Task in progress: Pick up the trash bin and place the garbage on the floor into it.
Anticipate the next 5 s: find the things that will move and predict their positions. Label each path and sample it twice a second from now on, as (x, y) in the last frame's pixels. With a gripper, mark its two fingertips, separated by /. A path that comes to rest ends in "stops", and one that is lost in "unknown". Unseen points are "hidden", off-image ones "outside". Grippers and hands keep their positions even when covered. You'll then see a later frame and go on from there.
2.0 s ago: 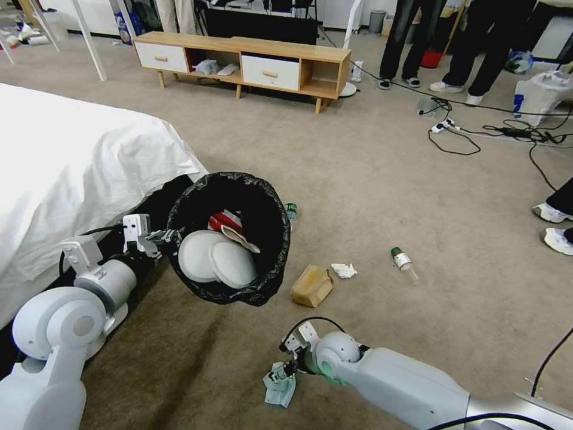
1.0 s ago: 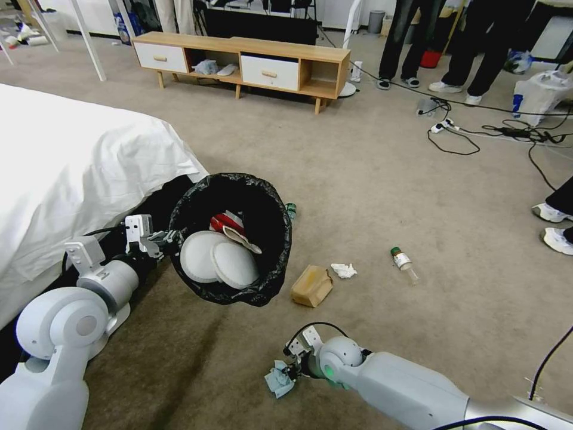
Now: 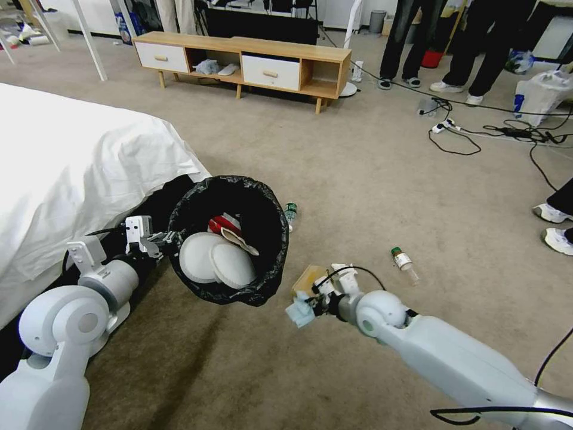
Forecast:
trash bin with black liner: (229, 240) (226, 243) (225, 246) (230, 249) (251, 256) (283, 262) (302, 264) (305, 265) (302, 265) (291, 256) (275, 234)
light blue face mask: (301, 310) (332, 265) (344, 204) (333, 186) (315, 200) (310, 216) (307, 233) (302, 243) (309, 265) (306, 271) (293, 249)
robot's left gripper: (188, 224)/(188, 224) (184, 228)/(185, 228) (184, 231)/(185, 231) (186, 233)/(186, 233) (197, 235)/(198, 235) (232, 237)/(233, 237) (268, 239)/(269, 239) (273, 238)/(273, 238) (269, 238)/(270, 239) (261, 235)/(261, 235) (239, 216)/(240, 216)
robot's right gripper: (305, 303)/(305, 303) (347, 253)/(347, 253) (370, 182)/(370, 182) (352, 168)/(352, 168) (329, 180)/(329, 180) (319, 194)/(319, 194) (316, 213)/(316, 213) (313, 222)/(309, 231) (318, 212)/(305, 240) (328, 196)/(309, 234) (351, 167)/(328, 202)

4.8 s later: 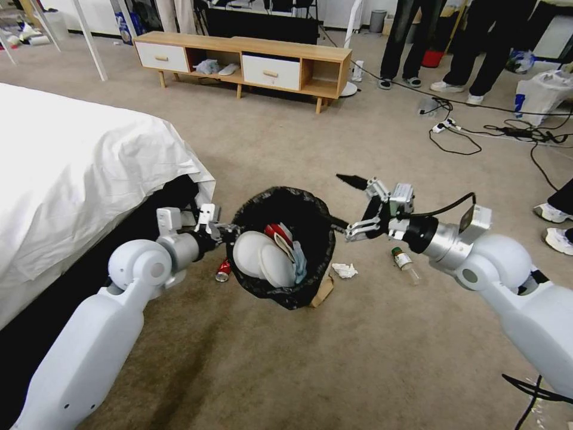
trash bin with black liner: (282, 247) (265, 214) (260, 213) (255, 212) (252, 211) stops
light blue face mask: (298, 262) (285, 228) (280, 227) (276, 226) (272, 225) stops
brown paper bag: (312, 286) (312, 286) (312, 286) (312, 286) (312, 290) (317, 313) (320, 331) (322, 348) (325, 365) stops
clear coffee bottle with green cap: (405, 265) (405, 265) (405, 265) (405, 265) (407, 269) (417, 289) (424, 305) (431, 319) (437, 334) hidden hidden
robot's left gripper: (247, 223)/(248, 224) (229, 196)/(229, 196) (207, 191)/(207, 191) (209, 192)/(210, 192) (210, 192)/(211, 192) (211, 192)/(211, 192) (210, 192)/(211, 192) (210, 192)/(211, 192) (211, 193)/(211, 193) stops
robot's right gripper: (342, 175)/(322, 213) (365, 155)/(336, 183) (393, 149)/(357, 159) (407, 154)/(370, 159) (403, 158)/(366, 163) (400, 159)/(363, 164) (398, 157)/(362, 162) (397, 156)/(361, 161) (399, 158)/(363, 163) (389, 206)/(356, 206) (359, 269)/(328, 276)

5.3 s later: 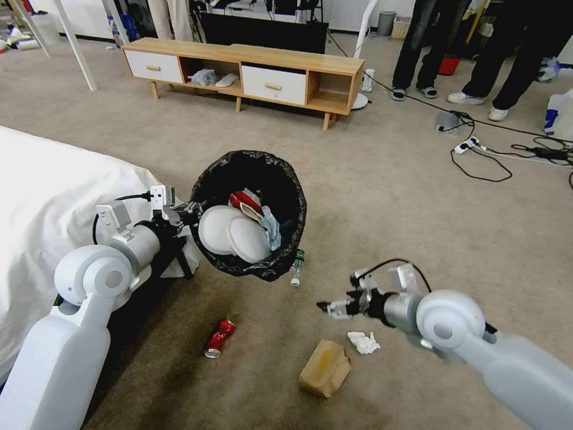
brown paper bag: (325, 368) (325, 368) (325, 368) (325, 368) (325, 368) (325, 368) (325, 368) (325, 368) (326, 368) (330, 366) (335, 361)
robot's right gripper: (349, 294)/(319, 304) (350, 328)/(321, 339) (356, 335)/(327, 342) (347, 341)/(318, 345) (346, 344)/(316, 342) (347, 346)/(316, 341) (354, 345)/(324, 339) (359, 351)/(328, 343) (350, 354)/(321, 346) (350, 353)/(322, 346) (351, 353)/(331, 348)

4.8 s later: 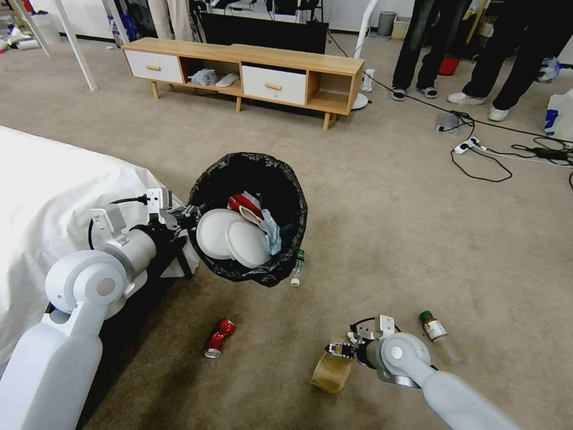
trash bin with black liner: (248, 219) (248, 219) (248, 219) (247, 219) (245, 220) (244, 229) (246, 239) (270, 254) (297, 267) (322, 271) (332, 271)
light blue face mask: (270, 232) (270, 232) (269, 233) (269, 233) (269, 235) (266, 244) (267, 254) (288, 270) (312, 284) (333, 286) (341, 286)
brown paper bag: (333, 365) (338, 355) (338, 337) (341, 305) (364, 262) (375, 221) (380, 187) (362, 201) (347, 225) stops
robot's left gripper: (208, 200)/(208, 200) (208, 200)/(208, 200) (207, 201)/(208, 201) (207, 203)/(207, 202) (206, 206)/(207, 206) (203, 214)/(204, 214) (210, 232)/(210, 232) (229, 241)/(230, 241) (262, 250)/(263, 249) (286, 248)/(287, 248) (297, 248)/(297, 248)
robot's right gripper: (353, 355)/(327, 348) (346, 348)/(335, 346) (339, 325)/(339, 325) (343, 294)/(343, 294) (367, 252)/(367, 252) (392, 201)/(392, 201) (386, 180)/(386, 180) (364, 196)/(364, 197) (352, 224)/(352, 224) (355, 222)/(355, 222) (357, 221)/(357, 221)

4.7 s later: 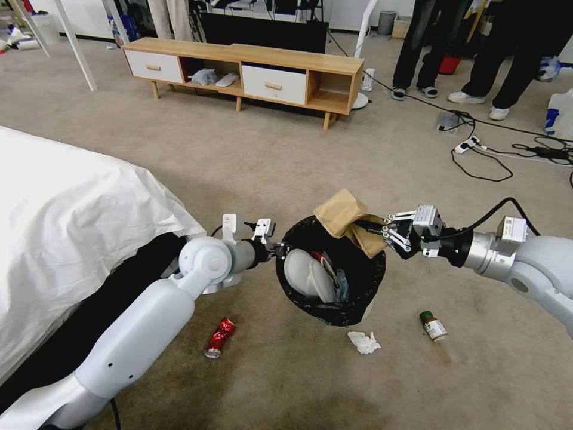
trash bin with black liner: (331, 271) (332, 271) (334, 269) (335, 268) (329, 264) (322, 260) (310, 257) (300, 260) (299, 263) stops
brown paper bag: (351, 222) (351, 223) (349, 231) (338, 244) (332, 250) (327, 254) (317, 254) (307, 255) (305, 258) stops
robot's left gripper: (295, 247)/(296, 247) (296, 247)/(297, 247) (299, 247)/(300, 247) (299, 245)/(300, 245) (298, 245)/(299, 245) (291, 244)/(292, 244) (275, 237)/(276, 237) (266, 240)/(266, 240) (264, 243)/(265, 243) stops
robot's right gripper: (357, 221)/(357, 221) (357, 222)/(357, 222) (354, 230)/(354, 230) (355, 225)/(351, 235) (362, 213)/(349, 244) (375, 194)/(356, 234) (450, 150)/(412, 174) (465, 232)/(423, 235) (468, 289)/(428, 290) (455, 324)/(419, 323) (469, 327)/(433, 325)

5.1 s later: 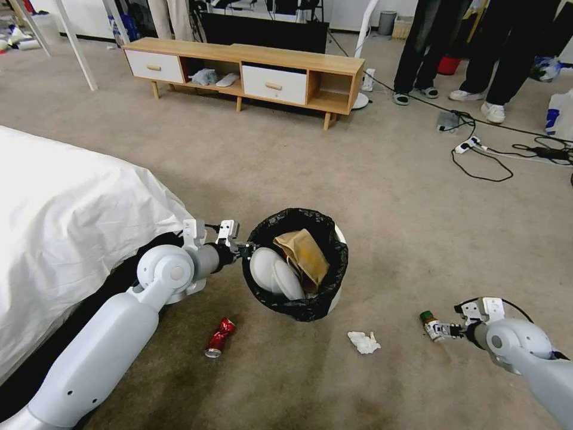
trash bin with black liner: (296, 264) (295, 265) (293, 267) (292, 269) (291, 271) (289, 271) (290, 271) (291, 272) (295, 273) (314, 274) (334, 276)
brown paper bag: (302, 260) (300, 261) (299, 262) (298, 264) (297, 266) (295, 266) (296, 266) (296, 266) (300, 267) (320, 268) (339, 270)
clear coffee bottle with green cap: (439, 337) (439, 337) (439, 337) (439, 337) (438, 336) (439, 333) (436, 300) (419, 250) (396, 201) (381, 204) (367, 207)
robot's left gripper: (262, 245)/(263, 245) (260, 245)/(261, 245) (260, 247)/(260, 247) (258, 248)/(258, 248) (256, 250)/(257, 250) (254, 250)/(255, 250) (255, 251)/(255, 251) (255, 252)/(256, 252) (257, 252)/(257, 252) (265, 253)/(265, 253) (293, 253)/(294, 253)
robot's right gripper: (470, 328)/(434, 325) (462, 329)/(428, 326) (458, 333)/(425, 331) (459, 336)/(427, 333) (450, 338)/(429, 337) (443, 337)/(435, 336) (439, 314)/(432, 313) (432, 250)/(424, 250) (395, 207)/(389, 212) (370, 207)/(365, 216) (364, 210)/(360, 219)

